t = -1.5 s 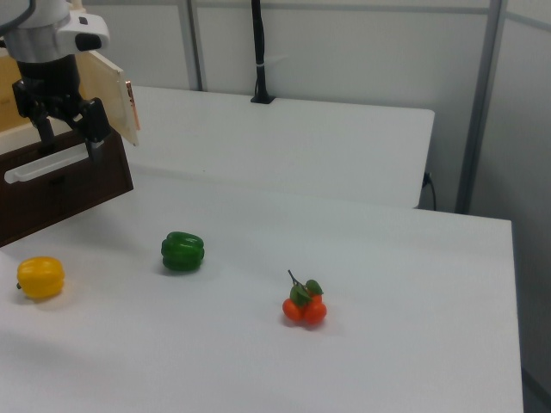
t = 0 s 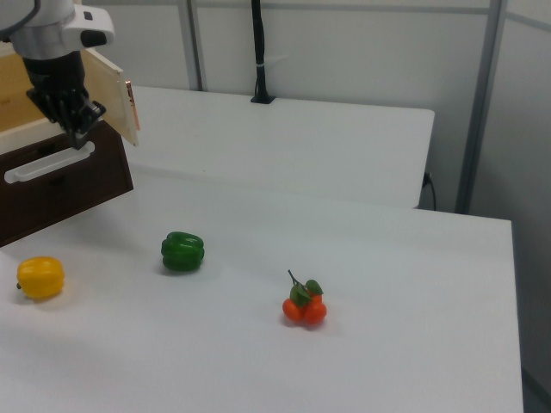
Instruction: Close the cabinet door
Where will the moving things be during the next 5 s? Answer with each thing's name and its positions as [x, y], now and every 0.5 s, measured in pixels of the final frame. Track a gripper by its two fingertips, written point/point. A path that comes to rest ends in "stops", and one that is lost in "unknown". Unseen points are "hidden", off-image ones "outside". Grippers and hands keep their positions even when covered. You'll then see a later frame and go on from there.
cream cabinet door: [108, 91] [108, 91] [108, 91] [108, 91] [102, 92] [95, 94] [86, 96] [65, 97] [50, 95] [39, 92] [38, 90]
gripper: [80, 147]/[80, 147] [121, 99]/[121, 98] [164, 73]/[164, 73] [165, 81]/[165, 81] [149, 81]/[149, 81] [131, 95]/[131, 94] [103, 105]/[103, 104] [61, 102]/[60, 102] [26, 100]/[26, 100] outside outside

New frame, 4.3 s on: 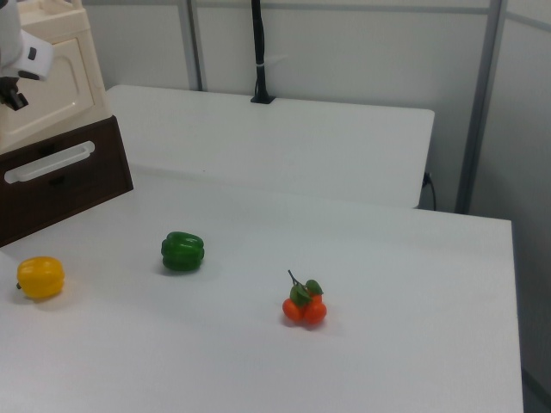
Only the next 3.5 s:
gripper: [5, 100]/[5, 100] outside outside outside [16, 140]/[5, 129] [25, 170]/outside [68, 163]/[26, 149] [77, 156]/[32, 145]

